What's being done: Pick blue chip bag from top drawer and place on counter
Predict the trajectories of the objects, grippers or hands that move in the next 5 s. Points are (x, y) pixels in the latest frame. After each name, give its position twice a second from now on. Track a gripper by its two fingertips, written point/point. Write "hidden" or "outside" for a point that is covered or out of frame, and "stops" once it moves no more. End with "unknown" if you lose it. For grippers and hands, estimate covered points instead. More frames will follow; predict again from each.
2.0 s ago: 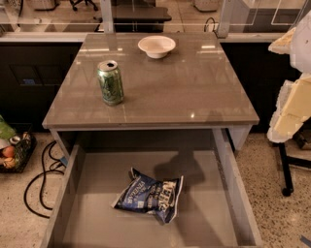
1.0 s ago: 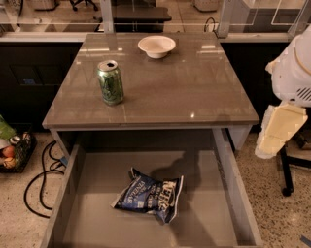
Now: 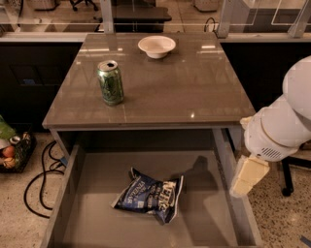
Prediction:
robot gripper: (234, 195)/(241, 122) (224, 201)/(233, 130) (208, 208)/(219, 140) (191, 219)/(203, 153) (179, 224)/(191, 160) (169, 226)/(185, 165) (160, 229)/(179, 170) (153, 228)/(173, 170) (152, 220)/(167, 176) (152, 210)/(162, 184) (154, 204)/(160, 189)

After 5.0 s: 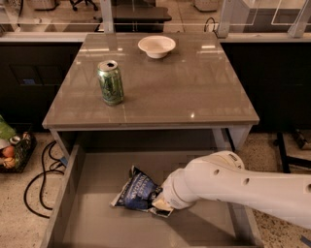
blue chip bag: (145, 194) (145, 193) (145, 192) (141, 191) (136, 196) (135, 198) (139, 187) (159, 162) (177, 139) (192, 116) (203, 95)
robot gripper: (154, 204)/(160, 189) (154, 202)/(160, 188) (154, 201)/(160, 187) (151, 200)/(157, 186) (149, 205)/(155, 189) (150, 208)/(156, 190) (153, 198)/(160, 181) (173, 172)/(182, 156) (191, 149)/(201, 133) (205, 127)/(215, 112) (214, 104)/(224, 91)

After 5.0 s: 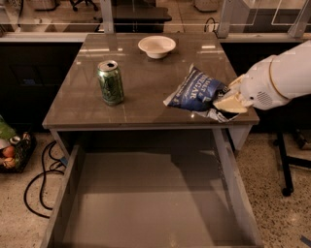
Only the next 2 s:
blue chip bag: (203, 95) (206, 82) (206, 73) (204, 71) (203, 72)
robot gripper: (214, 104)/(224, 91) (216, 89)/(226, 79) (214, 78)/(223, 69) (212, 76)/(221, 67) (211, 77)/(220, 67)

